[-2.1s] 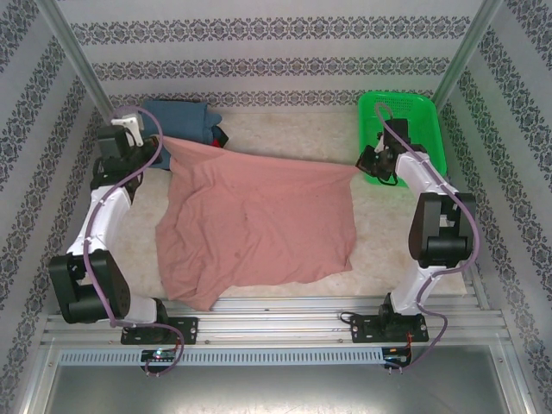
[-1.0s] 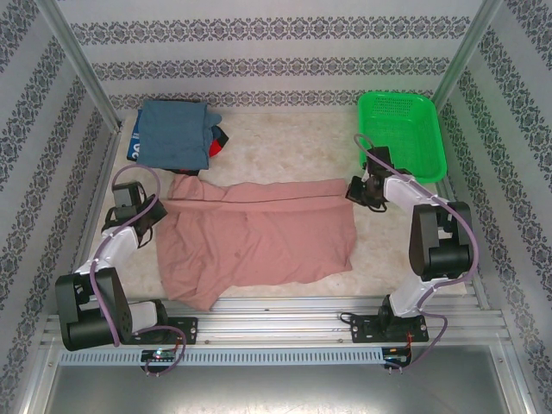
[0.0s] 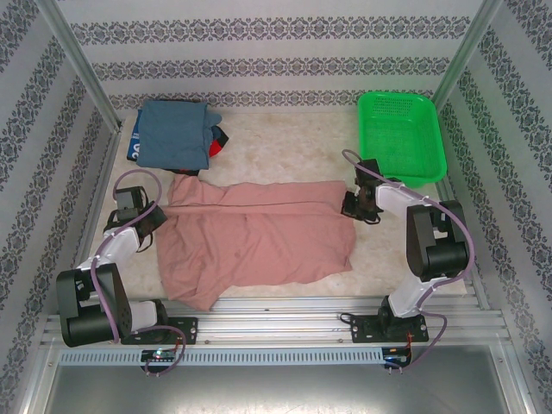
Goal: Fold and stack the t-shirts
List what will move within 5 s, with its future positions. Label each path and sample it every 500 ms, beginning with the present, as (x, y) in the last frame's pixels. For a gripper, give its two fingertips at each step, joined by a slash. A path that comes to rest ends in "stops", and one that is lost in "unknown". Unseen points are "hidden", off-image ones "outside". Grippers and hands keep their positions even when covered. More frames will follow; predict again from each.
robot's left gripper: (155, 216)/(156, 215) (134, 223)/(150, 208) (167, 192)/(183, 182) (186, 207)/(202, 204) (188, 210)/(199, 209) (194, 207)/(196, 207) (196, 208)/(196, 208) (191, 211)/(198, 211) (190, 208)/(199, 208) (192, 208)/(197, 208) (194, 208)/(194, 208)
robot's right gripper: (349, 213)/(350, 214) (349, 206)/(362, 211) (316, 190)/(329, 196) (302, 193)/(323, 200) (294, 191)/(316, 194) (292, 192)/(314, 194) stops

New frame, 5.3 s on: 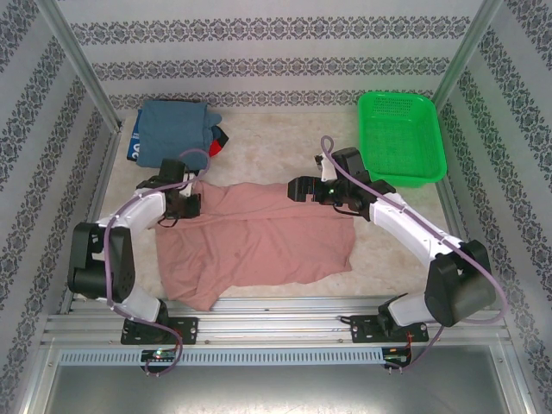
pink t-shirt: (250, 236) (250, 238) (250, 239) (250, 239) (250, 239) (240, 233) (238, 232) (240, 227) (244, 217) stops
robot's left gripper: (195, 211)/(195, 211) (198, 230)/(198, 230) (202, 247)/(204, 246) (189, 217)/(207, 211) (185, 214)/(198, 209) (169, 210)/(180, 204) (173, 203)/(185, 197) (178, 199)/(189, 193) (190, 181)/(205, 173) (187, 150)/(212, 136) (188, 259)/(213, 250)
robot's right gripper: (289, 190)/(313, 193) (289, 191)/(313, 194) (289, 192)/(313, 195) (297, 193)/(323, 198) (300, 199)/(322, 205) (322, 207)/(343, 212) (307, 186)/(325, 193) (316, 189)/(333, 198) (319, 165)/(337, 173) (332, 177)/(353, 187) (331, 223)/(348, 231)

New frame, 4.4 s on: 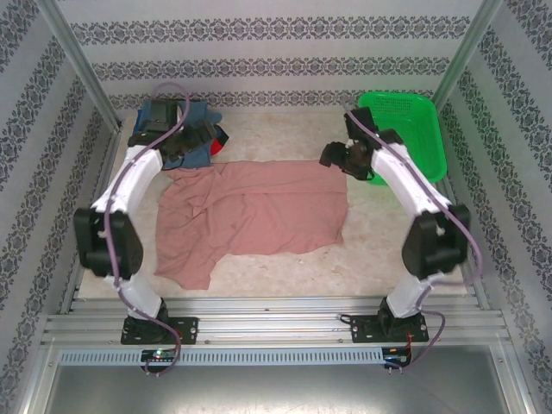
robot's left gripper: (185, 148)/(210, 134) (190, 248)/(214, 238) (189, 289)/(211, 283) (170, 295)/(189, 282) (170, 284)/(182, 272) (178, 245)/(183, 241) (194, 232)/(204, 227) (166, 255)/(178, 243) (176, 267)/(182, 261) (188, 239)/(190, 238) (201, 230)/(212, 226)
robot's right gripper: (327, 163)/(350, 172) (333, 224)/(351, 232) (329, 222)/(346, 231) (328, 222)/(345, 231) (327, 222)/(343, 231) (325, 222)/(344, 231) (322, 221)/(343, 231) stops

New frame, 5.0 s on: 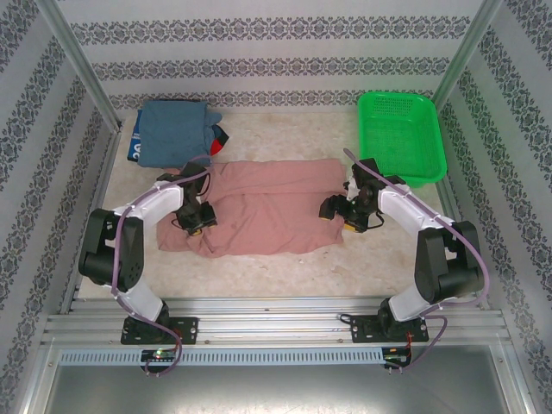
robot's left gripper: (201, 231)/(211, 227) (171, 226)/(186, 212) (171, 231)/(178, 215) (173, 228)/(178, 214) (173, 235)/(179, 221) (172, 226)/(178, 214) (175, 221)/(176, 220) (171, 207)/(171, 207) (167, 198)/(167, 197) (161, 190)/(161, 190) (151, 185)/(151, 185)
robot's right gripper: (323, 217)/(344, 226) (321, 216)/(345, 226) (319, 207)/(343, 216) (318, 205)/(342, 215) (318, 205)/(342, 214) (318, 204)/(343, 213) (318, 204)/(343, 213) (322, 213)/(347, 223) (328, 235)/(342, 241) (343, 239)/(343, 239) (353, 228)/(354, 228)

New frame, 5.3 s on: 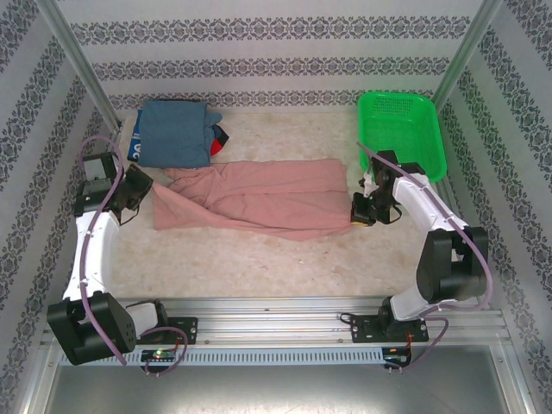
robot's left gripper: (149, 181)/(149, 181) (146, 176)/(146, 176) (149, 180)/(149, 180) (151, 180)/(151, 180) (152, 181)/(152, 181) (151, 181)/(151, 181) (150, 184)/(150, 184) (150, 184)/(150, 184) (155, 193)/(155, 192) stops
robot's right gripper: (354, 223)/(354, 223) (358, 217)/(358, 217) (356, 206)/(364, 211) (332, 252)/(340, 256) (327, 251)/(336, 255) (333, 250)/(333, 250) (353, 240)/(354, 240) (344, 243)/(345, 244) (353, 229)/(362, 233) (334, 244)/(345, 244) (334, 245)/(345, 242)

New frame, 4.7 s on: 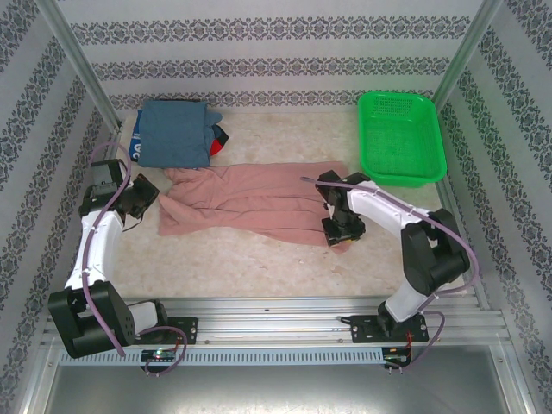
pink t-shirt: (257, 200) (257, 200) (257, 200) (257, 200) (254, 198) (250, 193) (246, 190) (245, 190) (248, 198) stops
robot's left gripper: (155, 192)/(156, 192) (155, 192)/(156, 192) (155, 192)/(155, 192) (155, 193)/(155, 193) (154, 193)/(154, 193) (148, 179)/(148, 178) (127, 161)/(127, 161) (124, 162)/(125, 162) (135, 173)/(135, 173) (144, 168)/(144, 168) (146, 164)/(147, 164)
robot's right gripper: (335, 244)/(346, 242) (337, 246)/(347, 242) (339, 252)/(350, 247) (344, 249)/(349, 247) (351, 242)/(352, 242) (357, 227)/(358, 226) (366, 212)/(367, 211) (367, 196)/(368, 196) (353, 208)/(354, 208) (347, 197)/(347, 197) (348, 198)/(349, 198)

